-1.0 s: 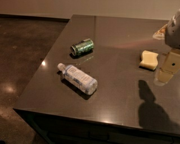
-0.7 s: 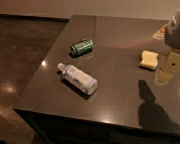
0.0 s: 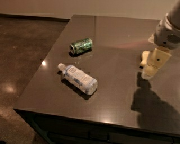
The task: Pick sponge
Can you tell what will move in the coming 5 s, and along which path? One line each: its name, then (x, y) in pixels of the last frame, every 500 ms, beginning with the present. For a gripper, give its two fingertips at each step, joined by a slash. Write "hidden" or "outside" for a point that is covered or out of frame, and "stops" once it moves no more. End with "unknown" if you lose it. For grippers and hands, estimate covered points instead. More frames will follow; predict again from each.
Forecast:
yellow sponge: (149, 60) (149, 60) (149, 60) (149, 60) (149, 60) (149, 60) (149, 60) (148, 60) (147, 59) (145, 53) (144, 47)
robot gripper: (146, 77)/(149, 40) (139, 71)/(151, 42) (132, 66)/(153, 43) (130, 63)/(155, 45) (129, 60)/(158, 46) (131, 61)/(159, 50) (133, 63)/(159, 54) (135, 63)/(157, 57) (139, 60)/(150, 56) (138, 54)/(148, 50) (137, 49)/(146, 45)

